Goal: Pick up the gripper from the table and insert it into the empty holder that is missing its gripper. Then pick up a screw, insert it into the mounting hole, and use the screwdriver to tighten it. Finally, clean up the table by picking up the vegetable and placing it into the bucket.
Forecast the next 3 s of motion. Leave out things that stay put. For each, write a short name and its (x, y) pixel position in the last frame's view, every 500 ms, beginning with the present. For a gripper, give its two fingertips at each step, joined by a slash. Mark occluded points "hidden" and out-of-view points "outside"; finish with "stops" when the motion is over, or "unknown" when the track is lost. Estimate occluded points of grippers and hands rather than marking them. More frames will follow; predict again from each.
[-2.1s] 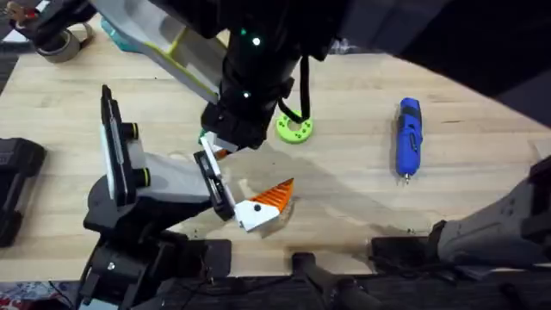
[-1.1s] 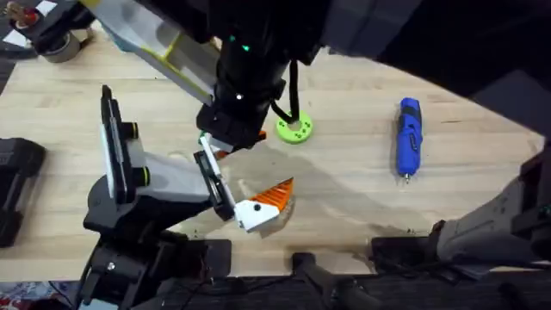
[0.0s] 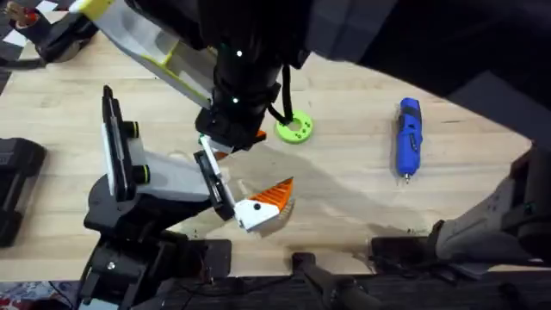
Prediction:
right gripper: (223, 140)/(225, 135) (225, 141)/(226, 136) (223, 141)/(225, 135) (222, 145)/(228, 127) (220, 152)/(232, 115) (245, 150)/(262, 108) (271, 147)/(292, 102)

